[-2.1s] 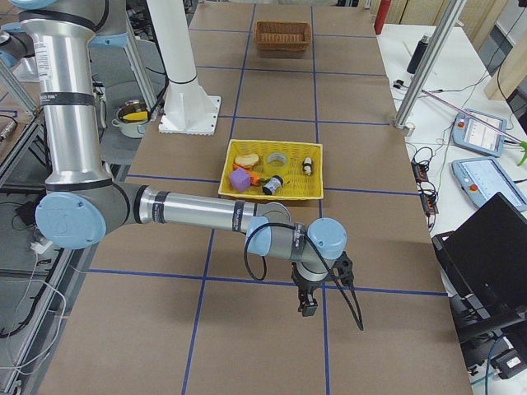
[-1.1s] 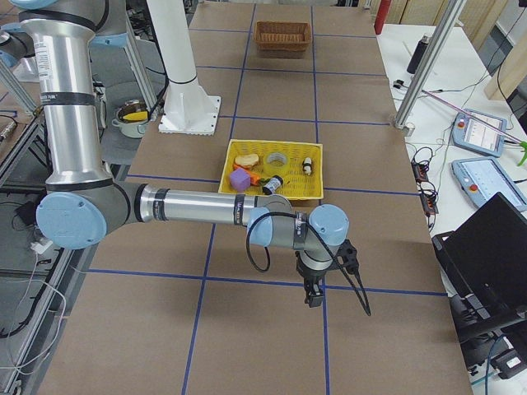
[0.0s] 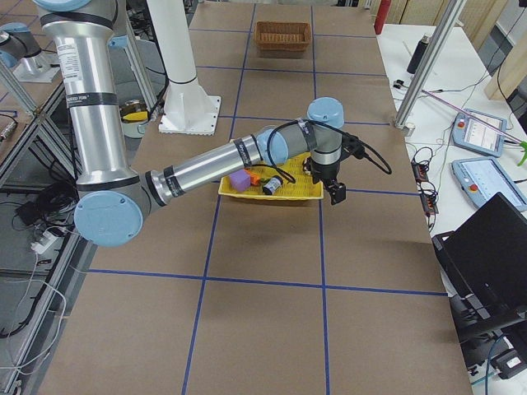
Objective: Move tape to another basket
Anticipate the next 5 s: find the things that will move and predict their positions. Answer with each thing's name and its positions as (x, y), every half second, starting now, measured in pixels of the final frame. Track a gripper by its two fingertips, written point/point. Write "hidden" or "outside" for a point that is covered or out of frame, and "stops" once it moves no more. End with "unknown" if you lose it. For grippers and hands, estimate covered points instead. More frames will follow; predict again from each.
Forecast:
yellow tape roll: hidden hidden (277, 161) (277, 161) (277, 161) (277, 161) (283, 153) (296, 136) (304, 116) (299, 98) (295, 80)
robot's left gripper: outside outside outside outside outside outside outside outside outside outside (324, 3)/(316, 6)
robot's right gripper: (317, 182)/(334, 201) (300, 160)/(316, 176) (287, 151)/(299, 167) (280, 157)/(291, 171) (277, 166)/(287, 178) (281, 170)/(283, 173) (287, 161)/(290, 164) (303, 144)/(305, 148) (312, 117)/(315, 121) (305, 93)/(307, 96) (299, 78)/(301, 81)

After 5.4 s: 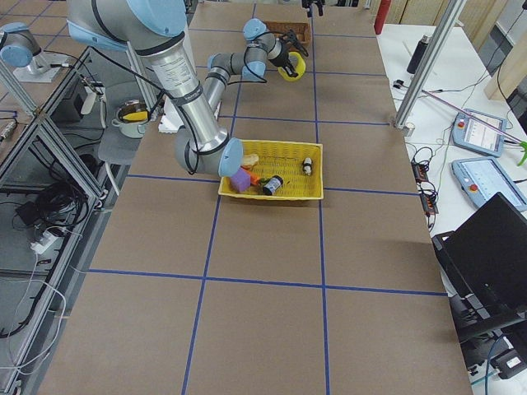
yellow tape roll: (291, 67) (291, 64) (290, 62) (289, 60) (289, 59) (288, 58) (289, 57) (291, 56) (296, 51) (300, 46) (298, 33)
robot's left gripper: (321, 17)/(310, 18) (310, 36)/(297, 34) (303, 46)/(290, 42) (299, 50)/(287, 45) (297, 52)/(286, 47) (295, 54)/(285, 50) (293, 55)/(286, 52) (295, 55)/(288, 52) (297, 54)/(292, 51) (303, 44)/(299, 42) (301, 31)/(298, 29)
robot's right gripper: (295, 73)/(297, 76) (294, 71)/(296, 74) (293, 67)/(295, 71) (292, 66)/(294, 69) (292, 64)/(294, 68) (292, 63)/(294, 66) (289, 57)/(294, 66) (285, 52)/(293, 67) (287, 57)/(294, 73) (306, 84)/(310, 101) (329, 117)/(334, 133)

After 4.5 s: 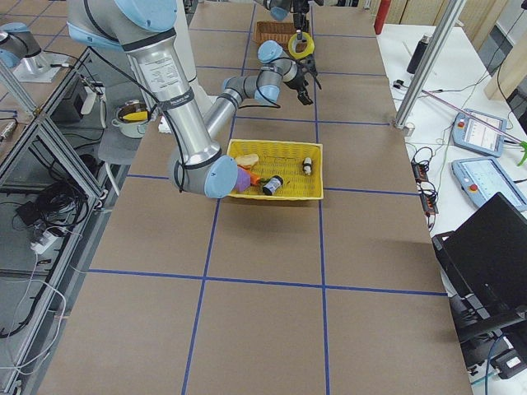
yellow tape roll: (301, 46) (298, 33) (295, 20) (289, 21) (283, 22) (280, 24) (280, 26) (281, 29) stops
robot's left gripper: (304, 44)/(299, 42) (301, 31)/(298, 29) (294, 17)/(294, 15) (286, 16)/(286, 13) (280, 20)/(280, 17) (279, 21)/(280, 19) (282, 20)/(283, 17) (291, 18)/(292, 14) (310, 5)/(310, 0) outside outside
robot's right gripper: (307, 85)/(311, 102) (329, 118)/(335, 133) (339, 157)/(351, 173) (335, 199)/(347, 221) (311, 238)/(322, 265) (308, 245)/(318, 271) stops

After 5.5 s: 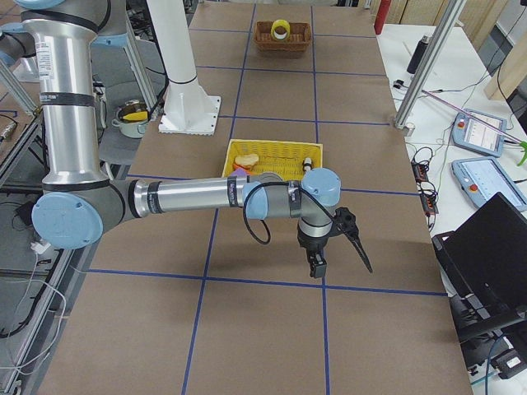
robot's right gripper: (304, 247)/(314, 274) (301, 249)/(310, 277) (300, 251)/(309, 278) (294, 256)/(302, 284) (288, 266)/(293, 297) (284, 272)/(287, 303) stops

